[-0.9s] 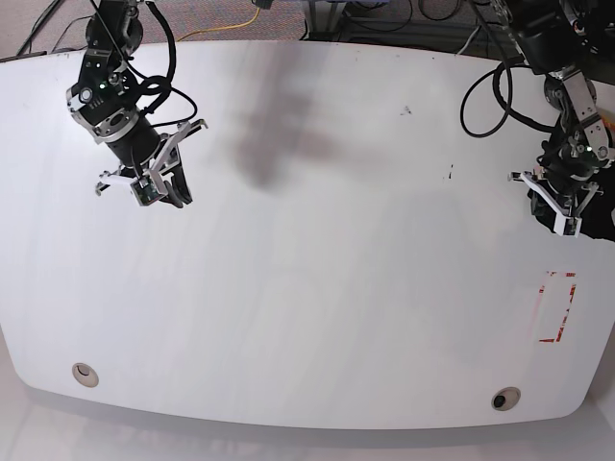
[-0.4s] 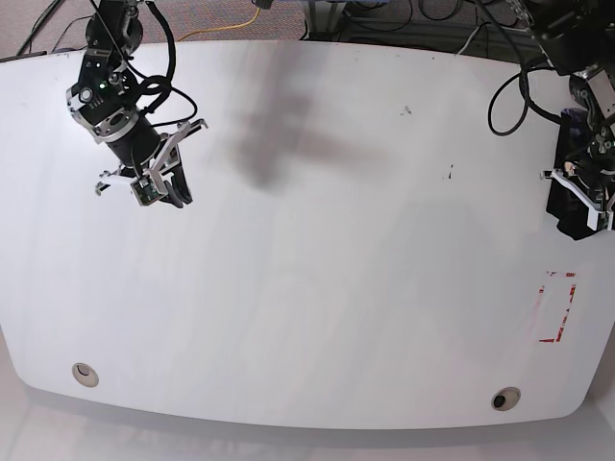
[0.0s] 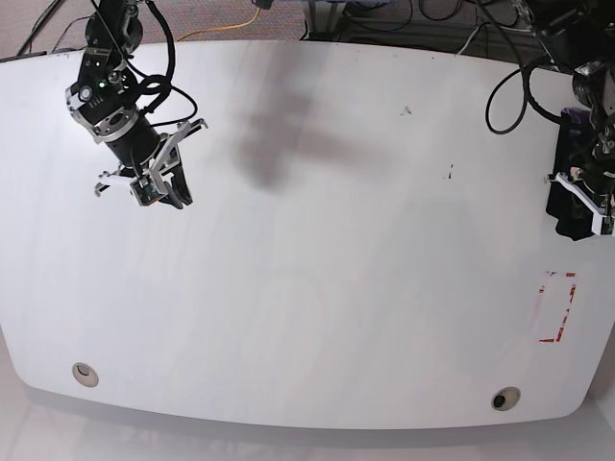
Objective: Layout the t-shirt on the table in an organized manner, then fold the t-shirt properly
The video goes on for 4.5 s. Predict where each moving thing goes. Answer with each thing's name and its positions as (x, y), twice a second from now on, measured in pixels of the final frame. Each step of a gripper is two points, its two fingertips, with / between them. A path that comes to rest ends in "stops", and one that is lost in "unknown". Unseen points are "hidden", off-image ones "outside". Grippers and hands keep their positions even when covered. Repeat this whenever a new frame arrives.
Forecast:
robot's left gripper: (577, 221)/(577, 221) (523, 244)/(523, 244) (475, 202)/(475, 202) (471, 118)/(471, 118) (470, 28)/(470, 28) outside outside outside outside outside
robot's right gripper: (186, 206)/(181, 209) (194, 213)/(189, 216) (204, 166)/(198, 169) (203, 91)/(197, 94) (198, 33)/(193, 35) outside outside outside outside (231, 3)/(228, 3)

